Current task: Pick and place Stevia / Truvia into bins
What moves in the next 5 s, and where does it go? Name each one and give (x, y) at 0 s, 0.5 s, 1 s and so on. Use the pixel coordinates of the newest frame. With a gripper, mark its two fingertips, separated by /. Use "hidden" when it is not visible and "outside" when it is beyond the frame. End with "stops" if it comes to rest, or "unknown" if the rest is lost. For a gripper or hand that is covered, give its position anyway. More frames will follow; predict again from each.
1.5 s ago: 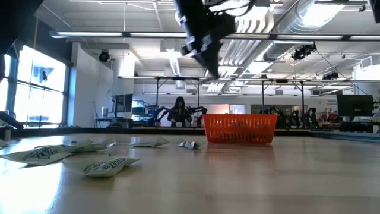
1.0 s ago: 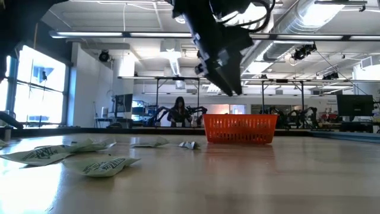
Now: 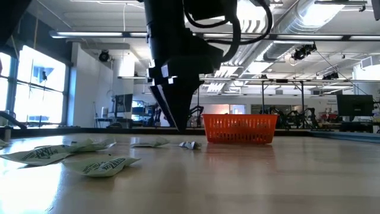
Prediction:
crumpled sweetener packet: (189, 145) (189, 145) (189, 145) (189, 145) (189, 145) (189, 145) (190, 145) (188, 144) (184, 128) (225, 89) hidden
robot's left gripper: (172, 124)/(182, 132) (157, 140)/(158, 150) (157, 149)/(156, 150) (205, 94)/(205, 95) (229, 101)/(236, 97) (194, 100)/(199, 98) (179, 136)/(199, 134) (177, 148)/(192, 149) (175, 128)/(176, 129) (224, 98)/(227, 96) (144, 106)/(150, 107)
robot's right gripper: outside outside outside/(377, 95) outside outside outside outside outside outside outside (369, 125)/(367, 110)

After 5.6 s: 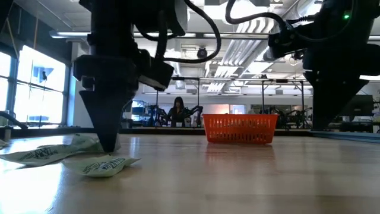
green sweetener packet: (97, 143) (107, 139) (186, 110) (233, 100) hidden hidden hidden hidden hidden hidden hidden
green sweetener packet: (69, 148) (71, 148) (71, 148) (71, 148) (71, 148) (71, 148) (58, 152) (84, 140) (183, 91) hidden hidden
green sweetener packet: (37, 156) (37, 156) (37, 156) (37, 156) (37, 156) (37, 156) (25, 158) (68, 141) (140, 137) (159, 139) (159, 139)
robot's left gripper: (112, 146)/(109, 150) (121, 155)/(120, 157) (191, 103)/(192, 103) (235, 95)/(241, 95) (127, 110)/(128, 113) (99, 123)/(95, 128) (89, 150)/(86, 163) (109, 159)/(108, 160) (200, 90)/(201, 90) (244, 80)/(246, 77) (187, 98)/(192, 97)
robot's right gripper: (317, 128)/(316, 116) (321, 130)/(320, 119) (364, 130)/(363, 117) outside (346, 134)/(339, 124) (325, 136)/(308, 128) (334, 138)/(312, 131) (321, 136)/(305, 130) (372, 138)/(369, 130) outside outside

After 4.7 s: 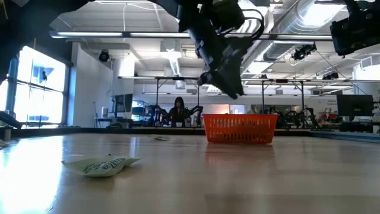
green sweetener packet: (159, 139) (159, 139) (160, 139) (176, 122) hidden hidden hidden hidden hidden hidden hidden
green sweetener packet: (100, 166) (100, 166) (100, 166) (100, 166) (100, 166) (100, 166) (100, 166) (99, 166) (144, 136) (218, 88) hidden
robot's left gripper: (237, 97)/(244, 93) (175, 109)/(177, 109) (164, 139)/(158, 144) (163, 139)/(162, 140) (236, 84)/(237, 84) (176, 97)/(182, 90) (130, 95)/(166, 82) (98, 164)/(151, 165) (136, 156)/(139, 157) (225, 68)/(227, 68) (177, 82)/(189, 82)
robot's right gripper: outside outside/(373, 125) outside/(373, 126) outside outside (368, 134)/(361, 124) (358, 157)/(342, 136) (372, 161)/(343, 137) outside/(371, 129) outside outside

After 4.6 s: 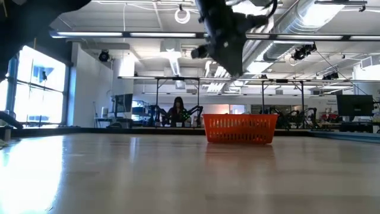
green sweetener packet: (2, 144) (2, 144) (2, 144) (13, 142) (42, 138) (151, 93) hidden hidden hidden hidden hidden
green sweetener packet: hidden hidden hidden hidden hidden hidden hidden hidden hidden (85, 137) (162, 88)
robot's left gripper: (234, 74)/(239, 73) (170, 78)/(183, 78) outside/(9, 103) outside/(14, 136) outside/(21, 155) (177, 71)/(180, 69) (209, 98)/(223, 90) (50, 64)/(70, 61) outside outside (189, 76)/(191, 75)
robot's right gripper: outside outside/(376, 124) (306, 131)/(293, 122) (292, 133)/(283, 127) (287, 131)/(282, 127) (314, 114)/(308, 110) (326, 115)/(323, 110) (306, 112)/(303, 104) (283, 110)/(278, 104) (290, 113)/(285, 109) (316, 95)/(316, 94)

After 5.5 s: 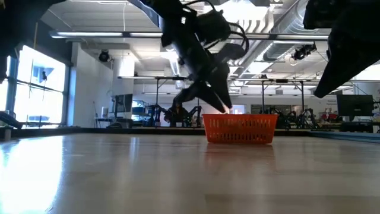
green sweetener packet: hidden hidden hidden hidden hidden (112, 145) (171, 145) (200, 145) (193, 132) (186, 94) (210, 114)
robot's left gripper: (228, 110)/(235, 105) (85, 65)/(97, 70) outside outside outside (32, 147)/(38, 148) (146, 86)/(153, 84) (181, 141)/(205, 138) (188, 152)/(192, 154) (199, 78)/(199, 77) (219, 104)/(226, 98)
robot's right gripper: (316, 95)/(317, 94) (301, 98)/(299, 93) (279, 95)/(273, 95) (274, 92)/(268, 96) (275, 93)/(268, 96) (281, 99)/(274, 98) (282, 100)/(278, 100) (316, 107)/(309, 105) (322, 107)/(319, 104) (325, 108)/(330, 106) (312, 105)/(321, 104)

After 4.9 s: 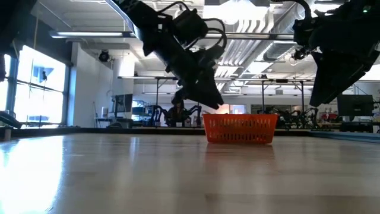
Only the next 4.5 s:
robot's left gripper: (215, 106)/(220, 102) (204, 15)/outside outside outside (157, 35)/(152, 21) (115, 17)/(109, 2) (103, 23)/(98, 11) (103, 43)/(99, 33) (103, 45)/(99, 35) (103, 53)/(98, 45)
robot's right gripper: (313, 105)/(321, 104) (306, 99)/(311, 99) outside outside (323, 13)/(313, 42) (328, 1)/(315, 33) (335, 7)/(317, 37) (323, 31)/(301, 52) (314, 38)/(297, 55) (314, 38)/(297, 55)

